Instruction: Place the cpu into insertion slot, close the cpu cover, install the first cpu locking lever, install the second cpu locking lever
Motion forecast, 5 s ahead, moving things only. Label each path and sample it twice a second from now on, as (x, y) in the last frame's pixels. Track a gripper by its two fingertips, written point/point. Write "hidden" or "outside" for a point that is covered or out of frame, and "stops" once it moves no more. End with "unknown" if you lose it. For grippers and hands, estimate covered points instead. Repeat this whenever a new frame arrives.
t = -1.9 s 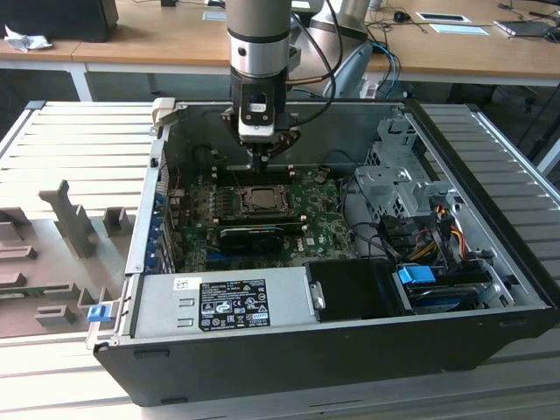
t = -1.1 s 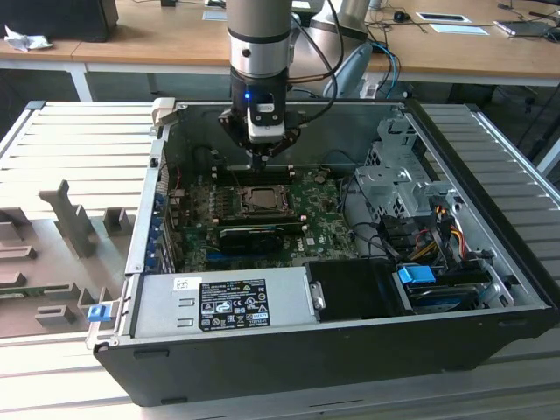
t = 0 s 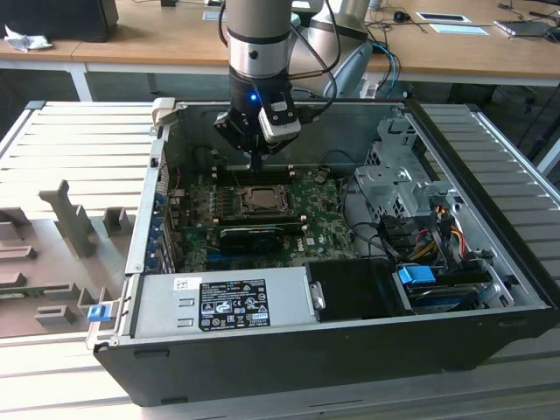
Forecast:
gripper: (259, 177)/(259, 177) (257, 177)/(257, 177) (251, 177)/(251, 177) (245, 178)/(244, 178) (240, 178)/(240, 178) (232, 178)/(232, 178) (225, 179)/(225, 179) (220, 180)/(220, 180) stops

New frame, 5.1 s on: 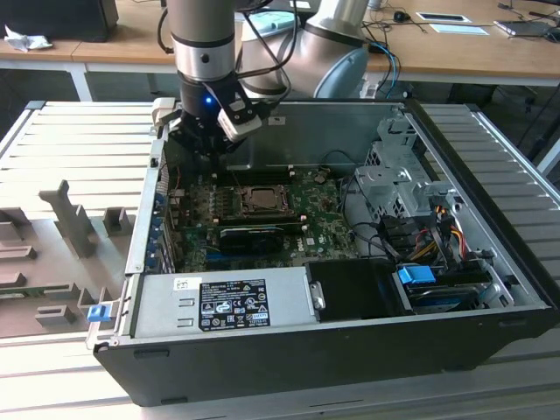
metal CPU locking lever: (231, 171) (233, 171) (234, 171) (236, 170) (237, 170) (244, 172) (251, 175) (258, 178) stops
gripper: (217, 179)/(216, 179) (220, 177)/(220, 177) (223, 177)/(222, 177) (228, 176)/(228, 176) (233, 176)/(232, 176) (236, 177)/(236, 177) (240, 177)/(240, 177) (245, 177)/(245, 177) (251, 177)/(250, 177) (255, 178)/(255, 178) (259, 177)/(259, 177)

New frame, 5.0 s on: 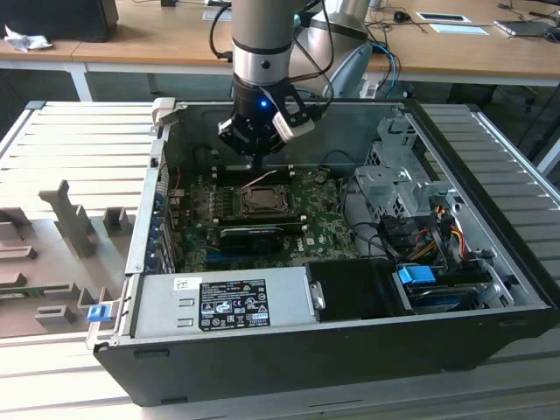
gripper: (259, 177)/(259, 177) (260, 179)/(260, 179) (261, 180)/(260, 180) (262, 181)/(262, 181) (264, 182)/(264, 182) (268, 183)/(267, 183) (270, 184)/(270, 184) (272, 186)/(272, 186) stops

